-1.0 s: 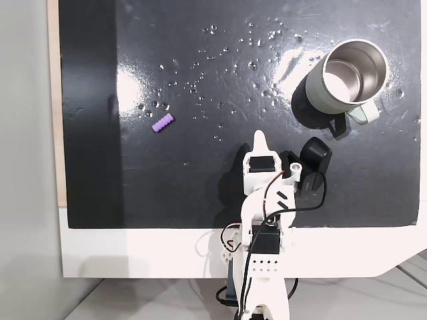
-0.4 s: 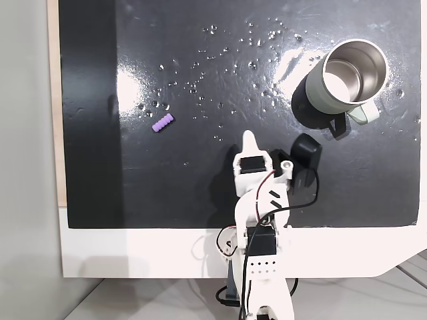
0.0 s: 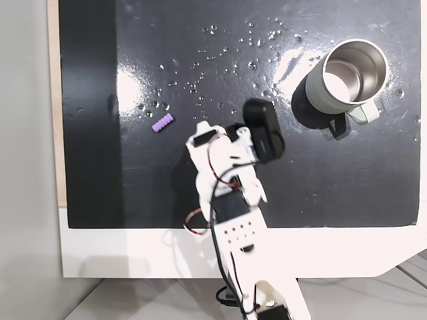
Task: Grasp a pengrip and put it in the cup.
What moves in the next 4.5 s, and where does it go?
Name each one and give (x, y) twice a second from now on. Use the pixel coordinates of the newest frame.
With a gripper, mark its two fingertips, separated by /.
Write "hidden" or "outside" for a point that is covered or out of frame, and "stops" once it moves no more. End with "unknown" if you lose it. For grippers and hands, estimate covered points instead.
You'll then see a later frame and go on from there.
purple pengrip: (163, 123) hidden hidden hidden hidden hidden hidden (344, 70) (356, 69) (357, 69)
gripper: (206, 128)/(206, 128) (177, 124)/(173, 113) (168, 125)/(160, 110) (169, 124)/(162, 110) (169, 128)/(169, 127) (175, 101)/(175, 100) (281, 81)/(281, 81) (359, 79)/(359, 79) (363, 74)/(363, 74) (363, 75)/(376, 46)

